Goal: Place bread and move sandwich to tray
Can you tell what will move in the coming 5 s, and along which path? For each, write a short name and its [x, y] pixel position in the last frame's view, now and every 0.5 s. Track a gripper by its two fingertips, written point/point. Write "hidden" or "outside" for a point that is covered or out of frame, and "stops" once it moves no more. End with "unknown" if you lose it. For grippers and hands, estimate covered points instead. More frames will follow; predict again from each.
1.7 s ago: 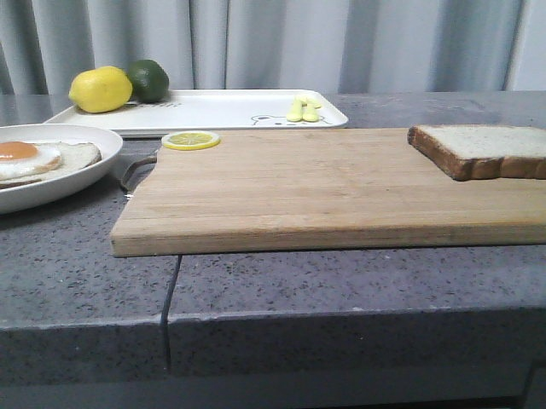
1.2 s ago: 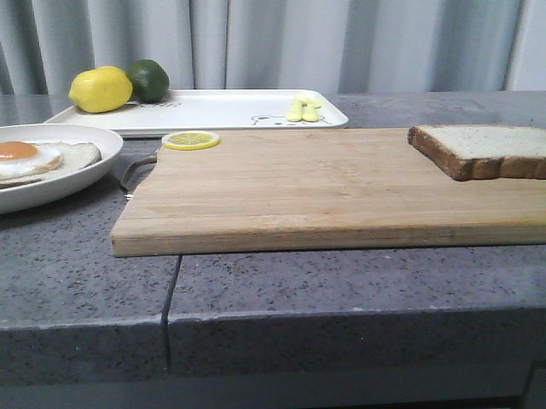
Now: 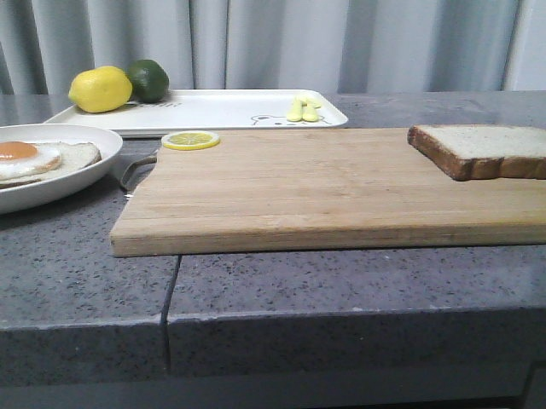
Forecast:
bread slice with brown crust: [488, 151] [488, 151] [486, 150] [484, 150] [484, 132] [457, 50] [312, 3] [172, 11] [84, 44] [32, 81] [28, 104]
robot's right gripper: outside outside outside outside outside outside outside outside [139, 29]/[150, 44] [75, 60]/[87, 75] [70, 85]/[81, 99]

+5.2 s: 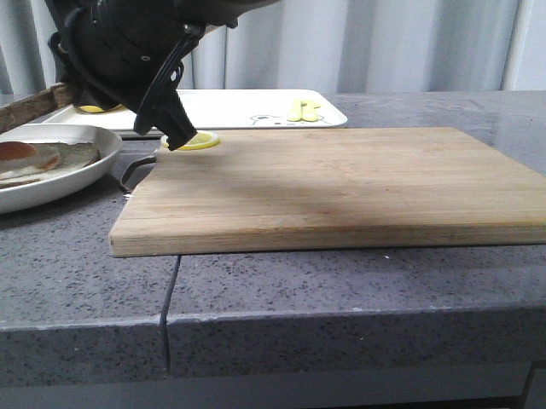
bread slice with brown crust: [28, 109] [28, 109] [40, 115] [46, 121] [44, 130] stops
robot's right gripper: [69, 90]/[80, 104] [69, 90]/[83, 106] [64, 79]/[96, 117] [60, 74]/[109, 122] [74, 76]/[122, 122] outside outside outside outside outside outside

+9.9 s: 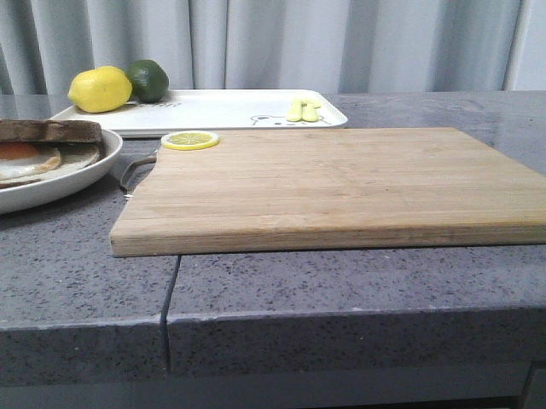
bread slice with brown crust: [43, 131] [47, 132] [51, 122] [55, 94] [76, 70] [120, 52] [165, 34] [194, 47] [219, 57] [216, 64] [214, 71]
white round plate: [34, 168] [40, 170] [45, 161] [51, 135] [72, 111] [116, 89] [160, 68] [189, 76] [215, 84] [212, 91] [209, 97]
fried egg: [19, 159] [24, 161] [28, 150] [35, 120] [58, 94] [108, 76] [158, 58] [189, 68] [215, 78] [212, 84] [209, 90]
pale bread slice: [38, 166] [44, 168] [48, 158] [54, 132] [75, 108] [120, 87] [165, 66] [195, 74] [220, 83] [217, 89] [214, 96]
robot's left gripper: outside outside outside outside outside outside [81, 35]/[82, 34] [122, 75]/[123, 74] [152, 88]/[153, 87] [150, 95]/[151, 94] [143, 104]/[144, 103]

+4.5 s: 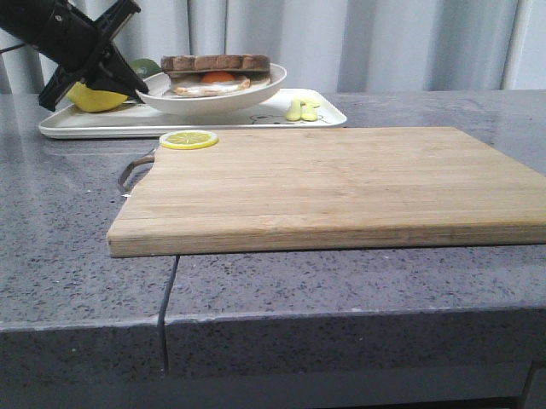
bread slice with brown crust: [216, 64] [214, 71] [212, 78] [211, 84] stops
white round plate: [212, 91] [209, 97] [206, 102] [204, 107] stops
fried egg: [212, 84] [209, 90] [207, 97] [206, 101] stops
pale bread slice: [217, 89] [214, 96] [211, 102] [209, 107] stops
robot's left gripper: [150, 95]/[151, 94] [143, 104]/[144, 103] [142, 104]/[143, 103] [140, 105]/[146, 98] [135, 107]/[154, 87] outside outside outside outside outside outside

